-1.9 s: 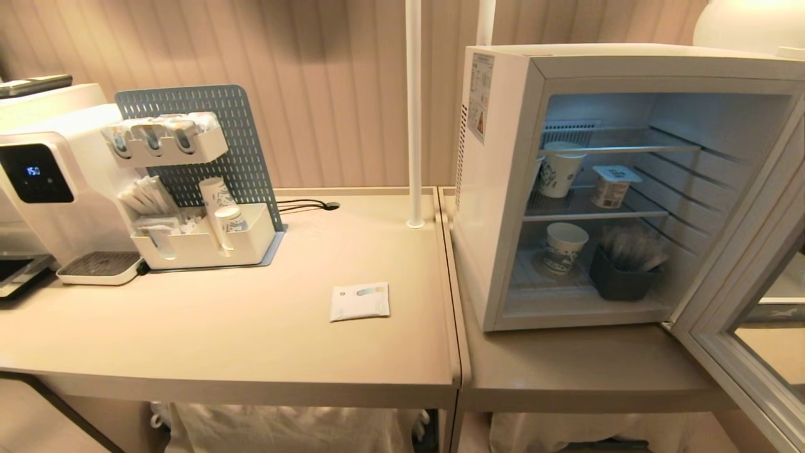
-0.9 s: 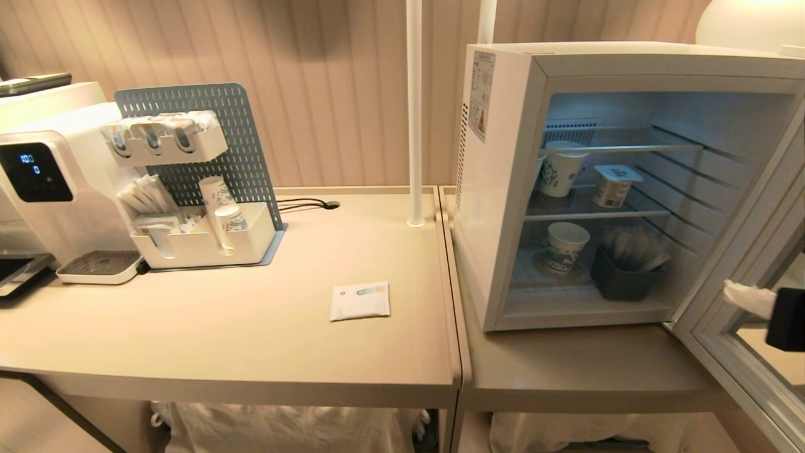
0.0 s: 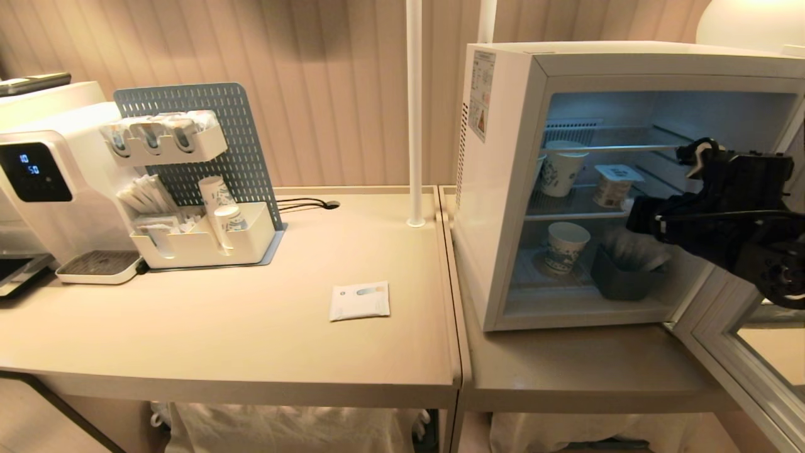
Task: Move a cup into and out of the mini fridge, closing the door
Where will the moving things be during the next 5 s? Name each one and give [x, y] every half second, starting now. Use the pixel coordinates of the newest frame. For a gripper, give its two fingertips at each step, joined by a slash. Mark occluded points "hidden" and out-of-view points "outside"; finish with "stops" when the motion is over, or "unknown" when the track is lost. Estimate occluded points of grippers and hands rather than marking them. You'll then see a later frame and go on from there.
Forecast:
small lidded yogurt cup: [613, 186] [613, 186] [612, 186] [612, 186] [625, 194] [635, 228] [679, 229] hidden hidden hidden [800, 34]
robot's right gripper: [627, 208]/[654, 211] [603, 200]/[650, 205] [585, 195]/[636, 201] [589, 197]/[633, 203] [603, 212]/[621, 214] [606, 232]/[627, 233] [655, 247]/[680, 248] [793, 343]/outside outside outside [785, 72]/outside

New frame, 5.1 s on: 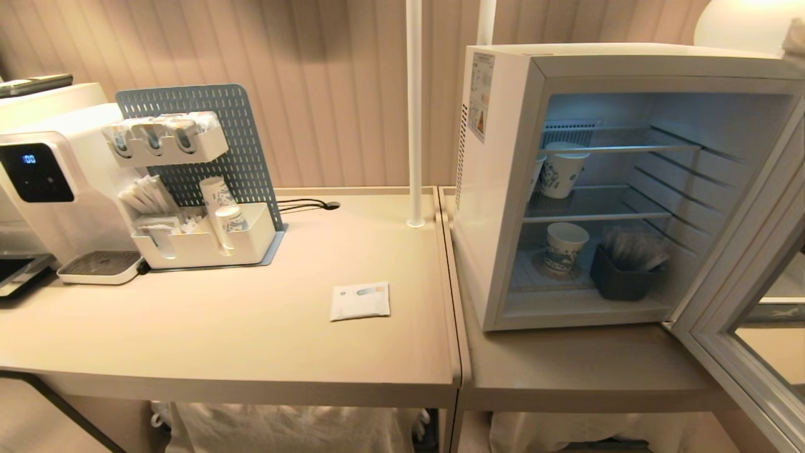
robot's right gripper: [781, 51]/outside outside [725, 25]/[758, 25] [713, 39]/[753, 40] [697, 40]/[773, 41] [708, 40]/[802, 41] [703, 40]/[801, 42] [676, 51]/[768, 53] [672, 52]/[762, 54] [679, 51]/[773, 54] [696, 32]/[794, 35]

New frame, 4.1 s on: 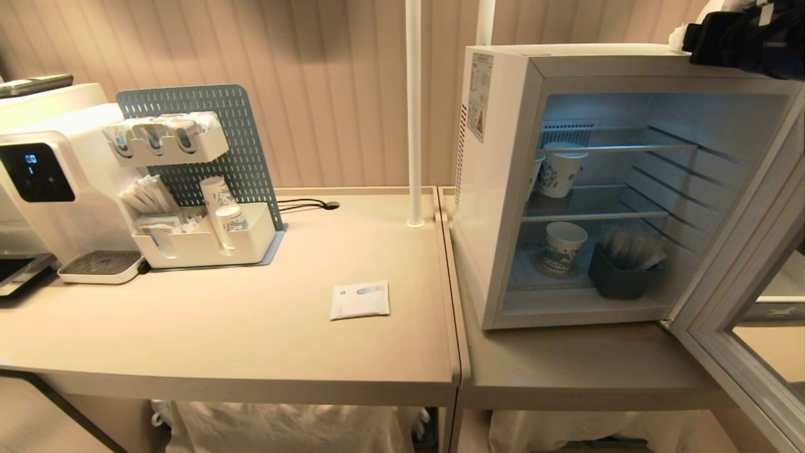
robot's right gripper: [674, 51]/[765, 54] [685, 46]/[781, 48] [696, 31]/[795, 34] [708, 25]/outside [724, 43]/outside [747, 61]/outside [773, 93]/[776, 93] [770, 150]/[772, 150] [782, 239]/[785, 240] outside outside

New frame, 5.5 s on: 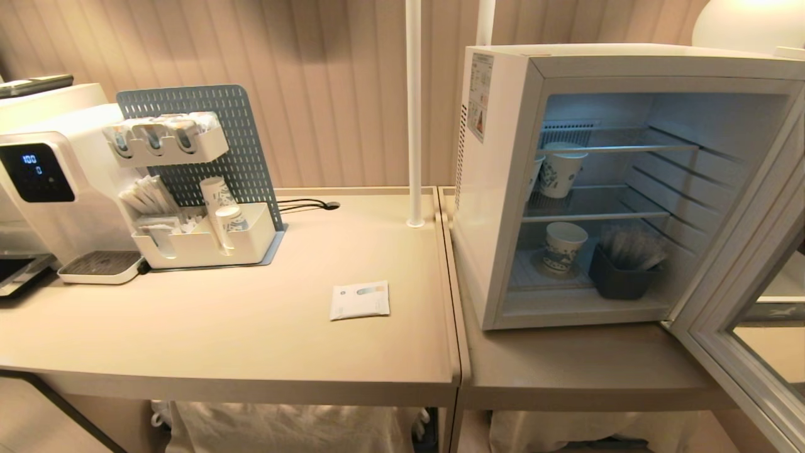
mini fridge door with glass window: [772, 277] [772, 277] [772, 277] [772, 277] [772, 277] [772, 277] [770, 273] [753, 249] [738, 229] [718, 219] [693, 219]

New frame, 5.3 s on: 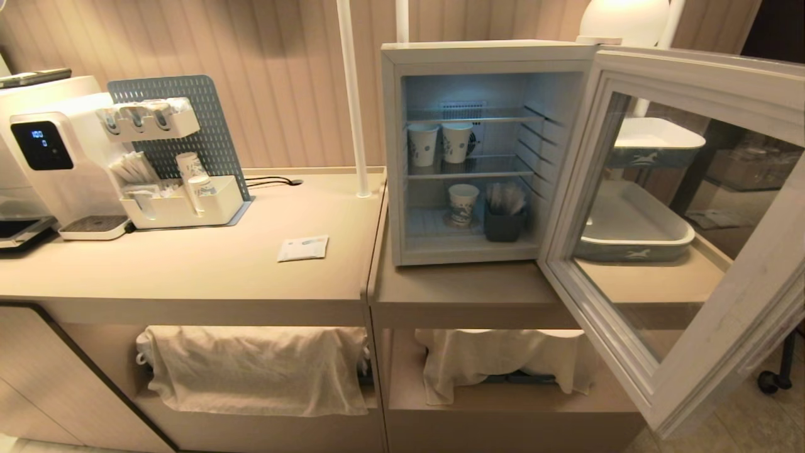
mini fridge door with glass window: [679, 219] [644, 219] [633, 219] [627, 219] [616, 220] [581, 218] [531, 214] [492, 204] [461, 187] [439, 171] [437, 163]
robot's right gripper: outside outside outside [686, 319]/[685, 320] [665, 306]/[664, 306] [597, 294]/[597, 295] [516, 350]/[517, 350] [505, 337]/[506, 336] [463, 229]/[465, 229] [472, 190]/[473, 191] [465, 177]/[467, 176]

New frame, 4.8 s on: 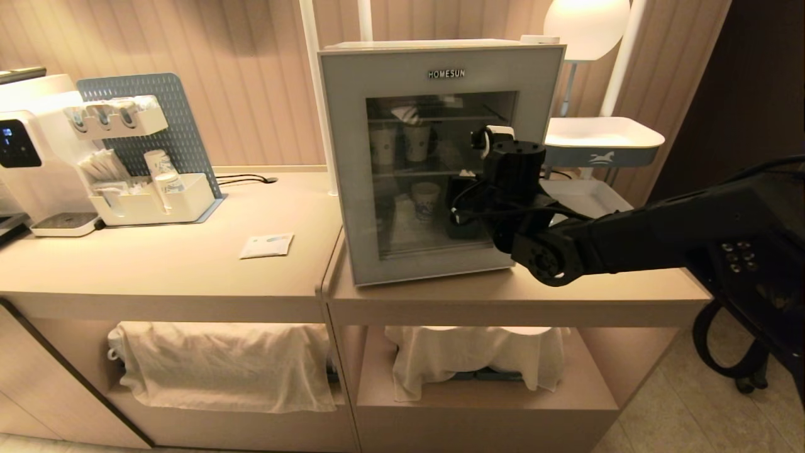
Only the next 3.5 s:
robot's right gripper: [470, 178]/[471, 178] [458, 179]/[460, 179] [473, 185]/[474, 185] [648, 143]/[651, 143] outside outside outside outside

